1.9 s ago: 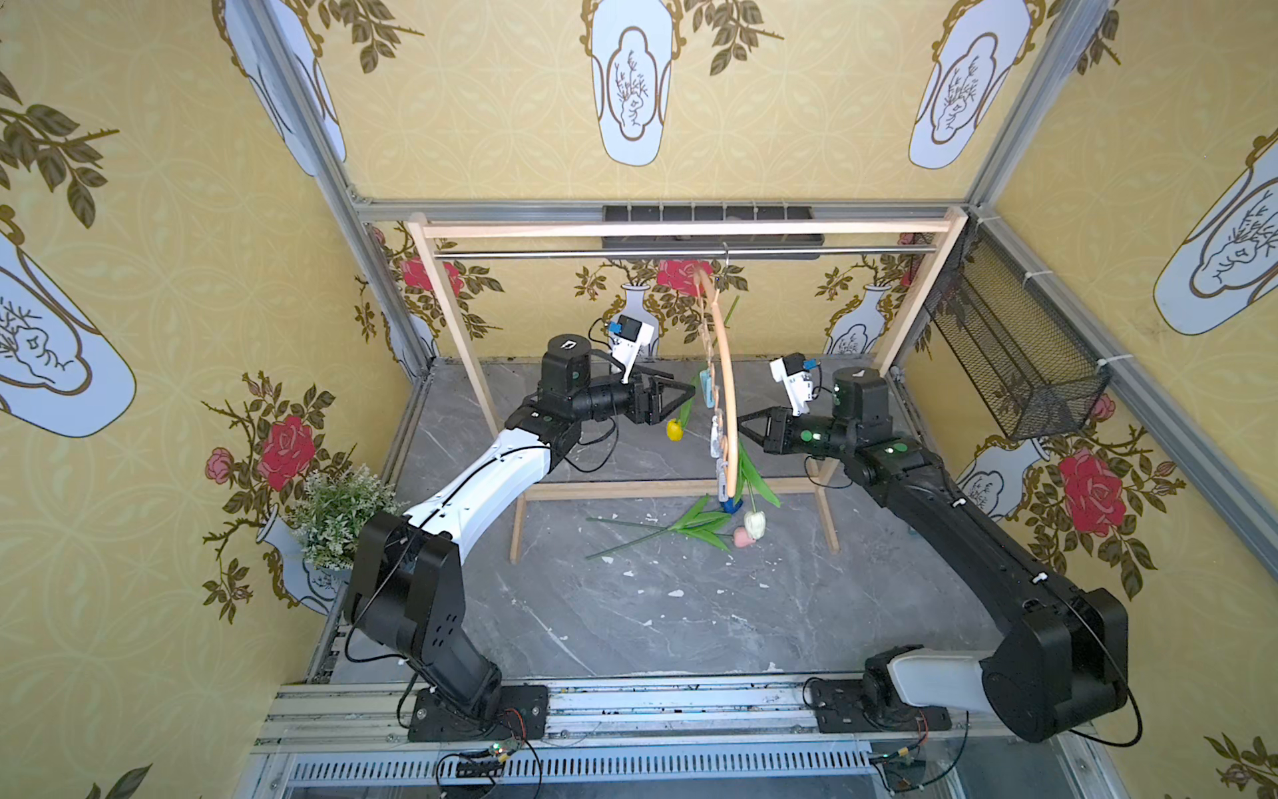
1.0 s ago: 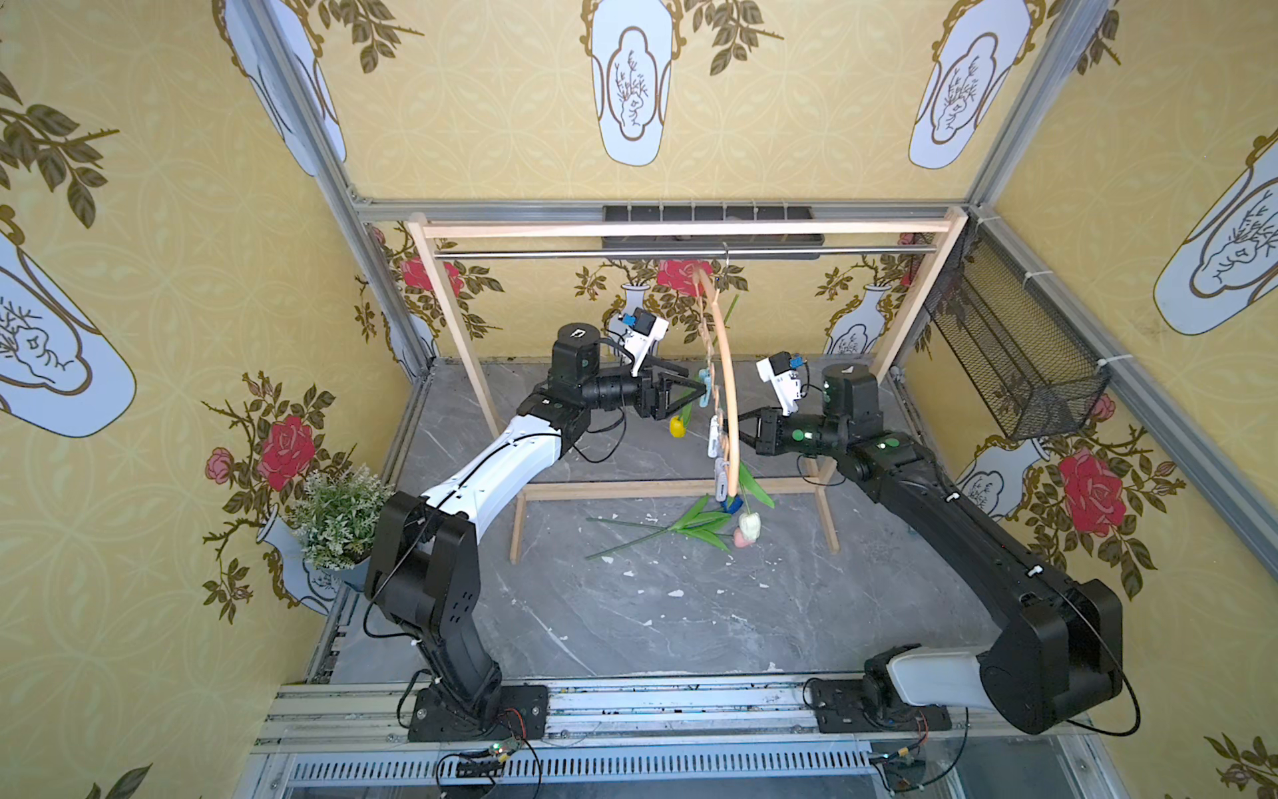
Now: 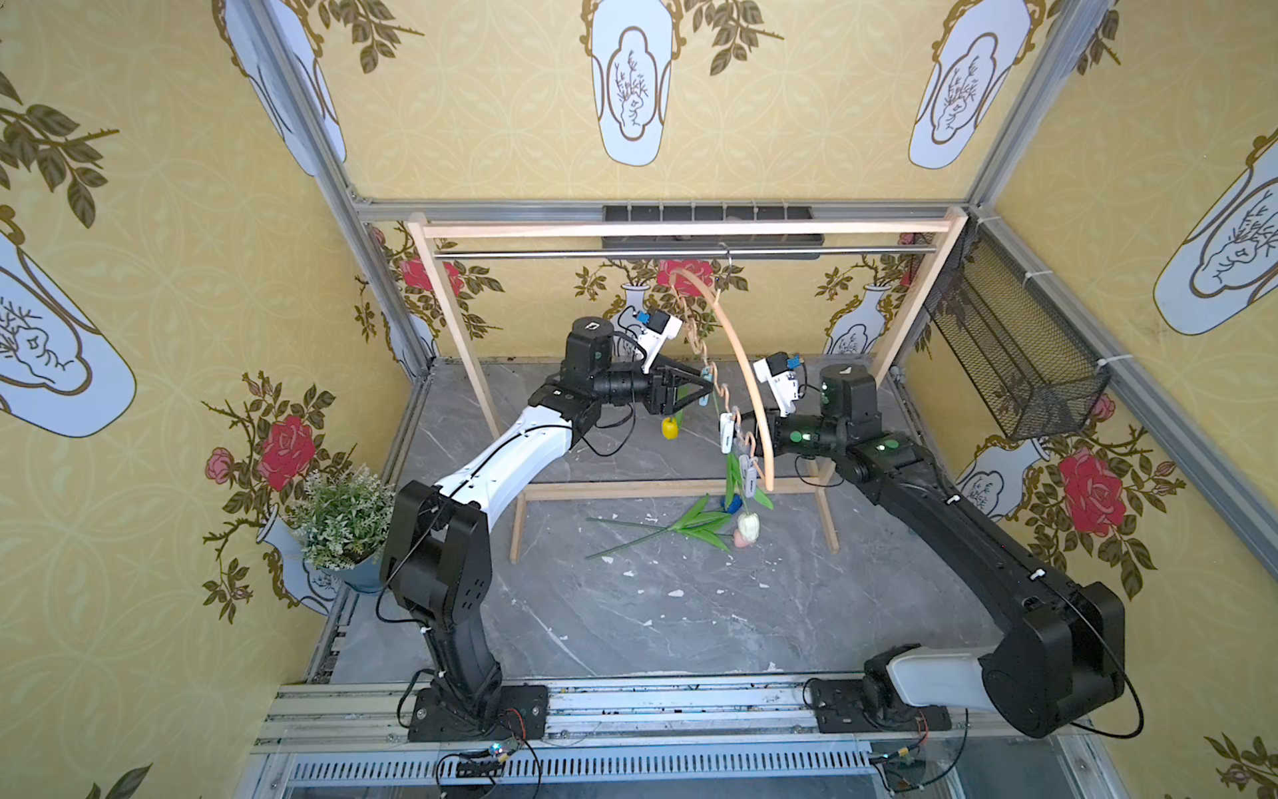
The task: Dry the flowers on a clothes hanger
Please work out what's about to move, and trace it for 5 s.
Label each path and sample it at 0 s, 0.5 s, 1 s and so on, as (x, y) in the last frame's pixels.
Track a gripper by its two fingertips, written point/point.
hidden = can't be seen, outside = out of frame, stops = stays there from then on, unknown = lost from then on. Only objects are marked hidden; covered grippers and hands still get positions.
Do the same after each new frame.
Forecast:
peach clothes hanger with clips: (731, 376) (735, 373) (739, 372) (736, 372) (732, 374) (726, 376) (722, 376) (720, 376) (712, 378) (705, 378) (702, 379)
white tulip: (741, 469) (739, 469) (737, 469) (738, 471) (742, 476) (730, 476) (717, 470) (706, 465) stops

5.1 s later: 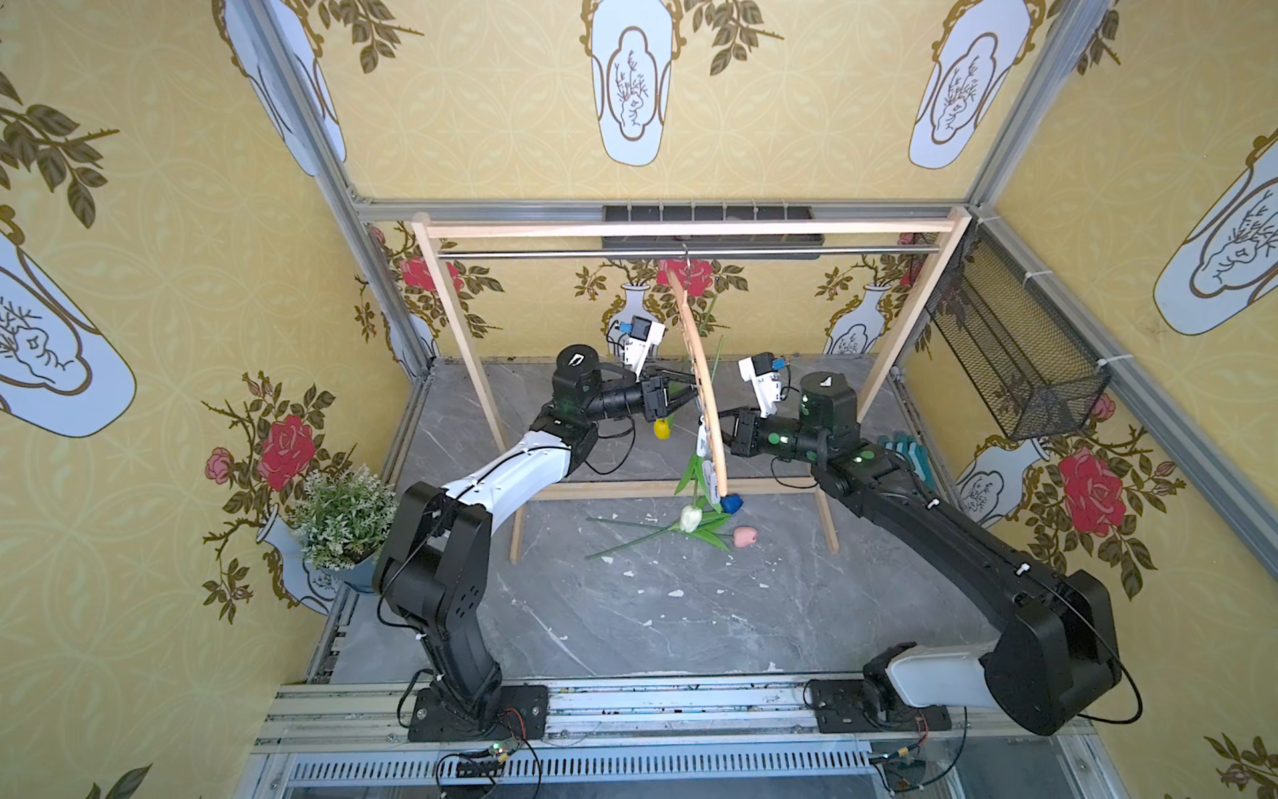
peach clothes hanger with clips: (701, 380) (690, 380) (686, 380) (679, 381) (669, 379) (665, 375) (658, 374) (654, 373) stops
white tulip: (701, 461) (707, 464) (696, 453) (673, 423) stops
yellow tulip: (687, 386) (680, 386) (682, 388) (684, 388) (685, 384) (695, 377) (698, 384) (702, 388) (707, 392) stops
robot's left gripper: (702, 381)/(706, 385) (699, 382)/(707, 389) (694, 390)/(703, 398) (689, 393)/(699, 401) (671, 392)/(687, 403) (622, 389)/(649, 396) (544, 430)/(586, 423) (514, 487)/(545, 468) (527, 514)/(550, 495) stops
robot's right gripper: (700, 420)/(700, 420) (700, 424)/(700, 424) (700, 429)/(701, 429) (713, 440)/(720, 439) (722, 468)/(739, 466) (717, 480)/(745, 477) (711, 493)/(732, 491) (688, 526)/(705, 521) (671, 525)/(690, 519) (659, 506)/(678, 500) (659, 508)/(678, 502)

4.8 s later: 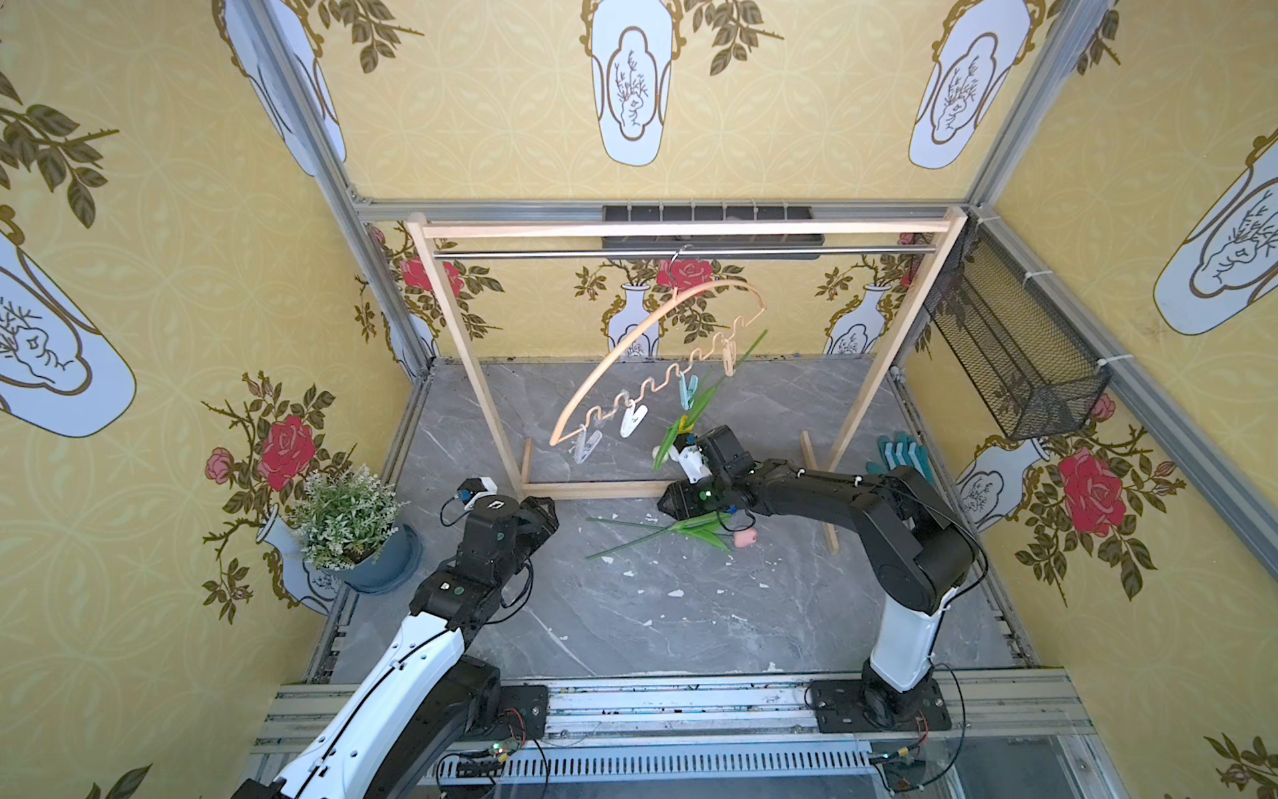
blue tulip: (679, 525) (677, 537) (676, 549) (675, 553) (675, 553) (675, 553) (674, 552) (673, 551) stops
robot's right gripper: (659, 505)/(679, 500) (655, 521)/(674, 515) (650, 539)/(670, 533) (642, 555)/(664, 540) (636, 572)/(647, 553) (643, 577)/(652, 557) (645, 572)/(650, 560) (646, 566)/(646, 565) (636, 545)/(637, 543) (641, 565)/(647, 546) (639, 553)/(640, 550)

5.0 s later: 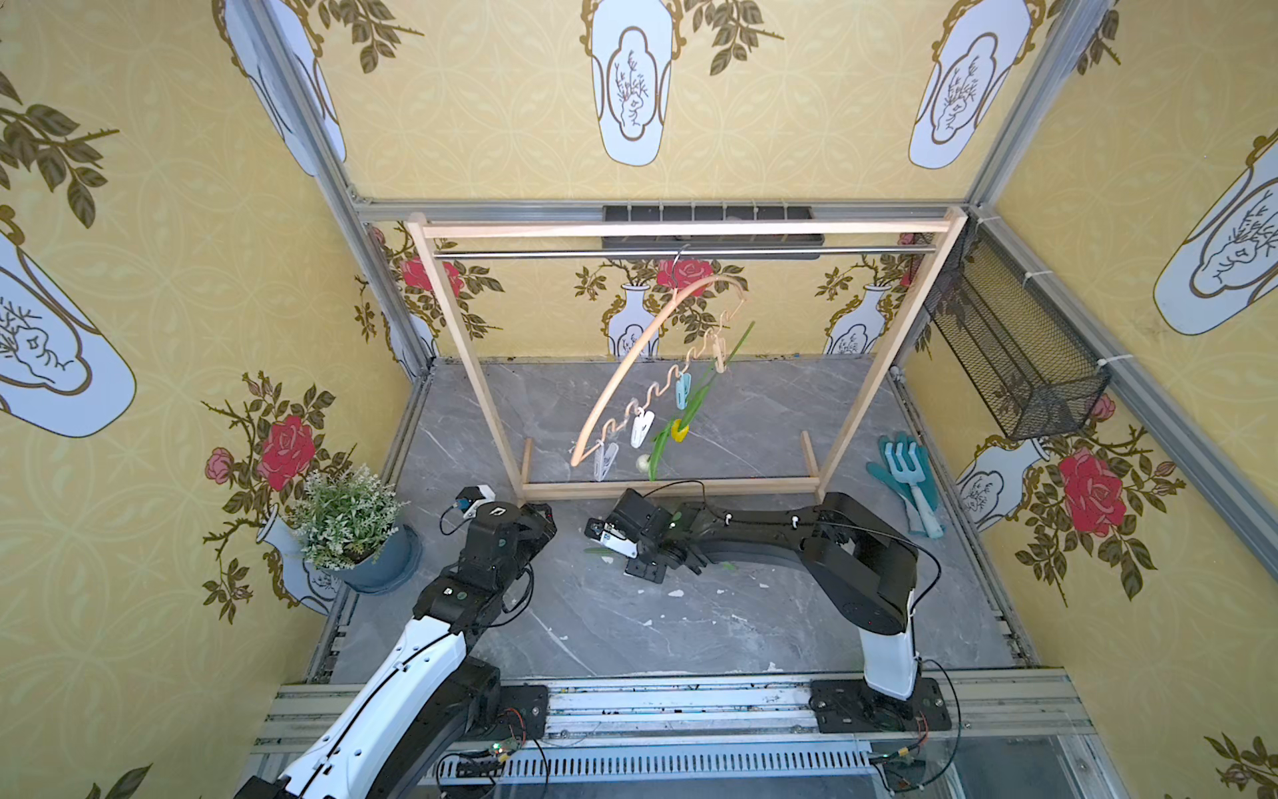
peach clothes hanger with clips: (649, 372) (648, 373) (647, 374) (651, 374) (654, 374) (656, 375) (659, 378) (669, 380) (669, 380) (676, 381) (680, 382)
yellow tulip: (707, 390) (703, 390) (699, 390) (703, 384) (700, 382) (694, 381) (691, 380) (693, 374) (681, 376) stops
robot's left gripper: (530, 526)/(548, 507) (530, 524)/(548, 505) (568, 506)/(583, 493) (594, 492)/(604, 487) (600, 486)/(603, 485) (603, 475)/(604, 474) (623, 461)/(624, 461) (630, 464)/(631, 464) (630, 463)/(631, 463) (620, 460)/(628, 458) (634, 470)/(642, 469)
robot's right gripper: (639, 553)/(640, 550) (637, 531)/(638, 530) (641, 513)/(642, 512) (620, 502)/(621, 501) (617, 509)/(617, 508) (634, 521)/(655, 503) (659, 518)/(677, 508) (657, 511)/(664, 506) (653, 517)/(657, 514) (655, 511)/(656, 510) (646, 505)/(646, 505)

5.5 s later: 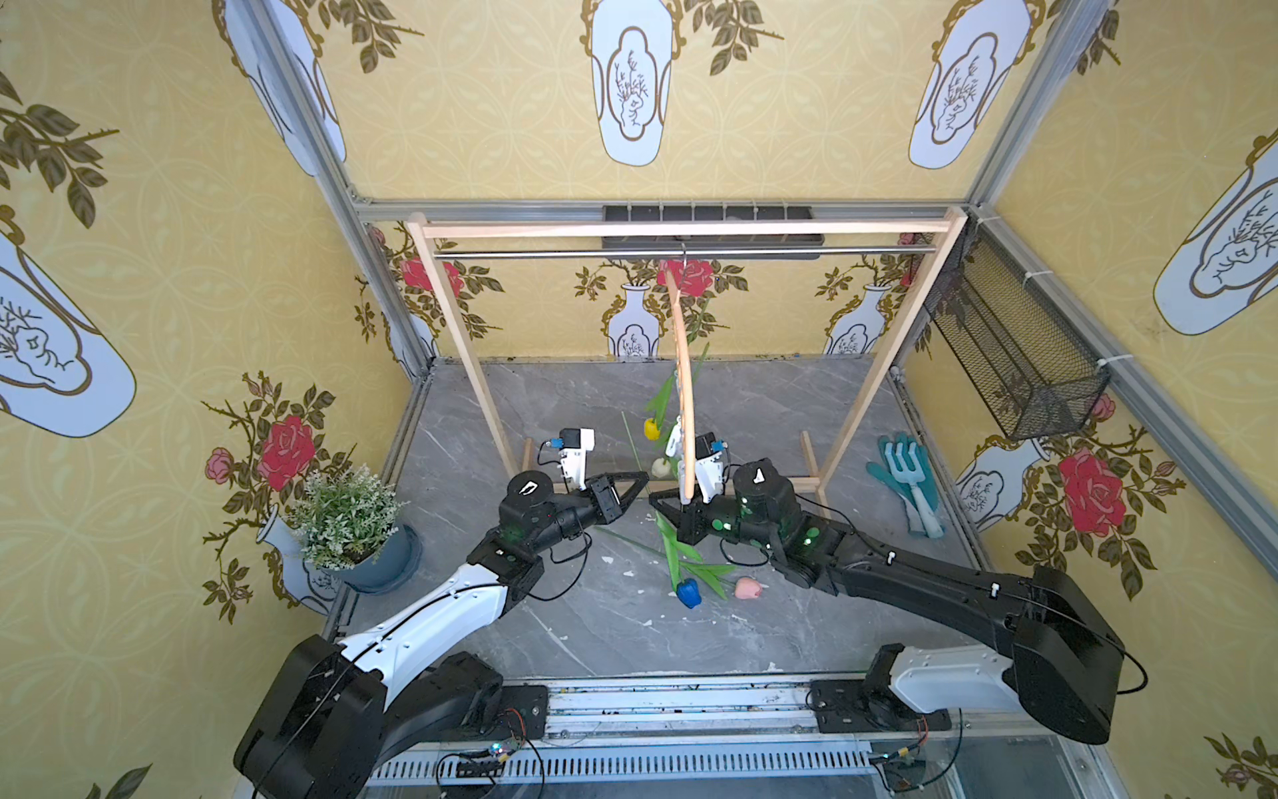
blue tulip: (669, 537) (671, 537) (679, 545) (681, 547) (679, 547) (684, 551) (702, 559) (723, 569) (745, 529) (729, 497) (715, 493)
robot's left gripper: (644, 477)/(648, 476) (651, 476)/(652, 476) (664, 479)/(665, 480) (667, 482)/(668, 483) (667, 483)/(667, 483) (646, 468)/(655, 470) (619, 455)/(635, 456) (612, 444)/(630, 445) (622, 439)/(638, 443) (635, 430)/(650, 438) (650, 426)/(663, 438)
robot's right gripper: (651, 499)/(651, 498) (656, 498)/(667, 492) (663, 508)/(668, 504) (665, 507)/(667, 505) (666, 506)/(666, 506) (668, 508)/(669, 508) (679, 533)/(680, 533) (712, 532)/(713, 532) (736, 493)/(737, 493) (723, 460)/(723, 460) (707, 457)/(707, 457)

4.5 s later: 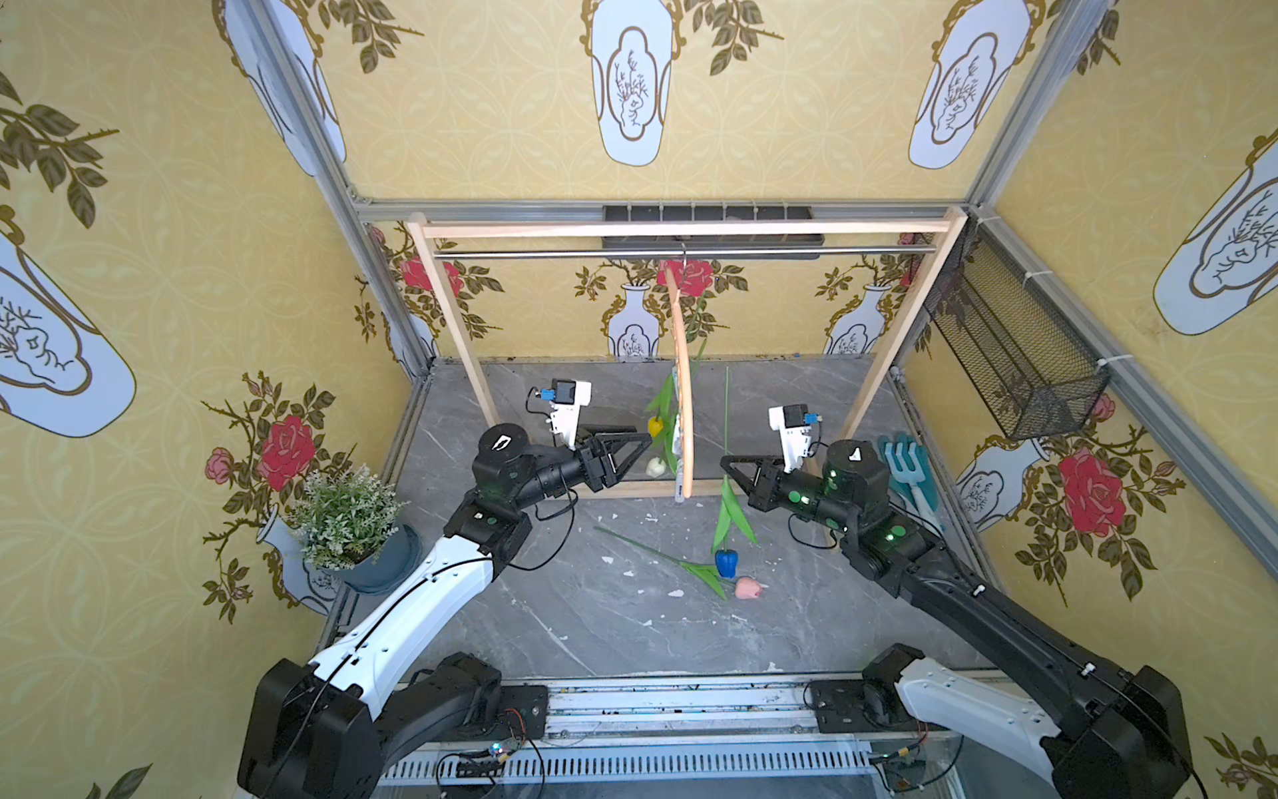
blue tulip: (729, 497) (715, 493) (709, 487) (704, 486) (703, 487) (699, 490) (696, 493) (695, 495) (695, 497) (689, 521) (693, 501)
robot's left gripper: (635, 430)/(650, 438) (650, 426)/(663, 438) (663, 423)/(673, 442) (671, 423)/(678, 442) (675, 421)/(681, 439) (677, 417)/(682, 435) (675, 418)/(683, 437) (674, 414)/(682, 429) (674, 414)/(679, 422) (682, 420)/(687, 426) (686, 421)/(691, 426)
robot's right gripper: (723, 460)/(723, 460) (707, 457)/(707, 457) (700, 453)/(700, 453) (697, 455)/(697, 455) (694, 454)/(694, 454) (687, 460)/(687, 460) (684, 460)/(684, 460) (678, 461)/(678, 461) (682, 461)/(682, 461) (683, 486)/(683, 486) (694, 464)/(695, 464)

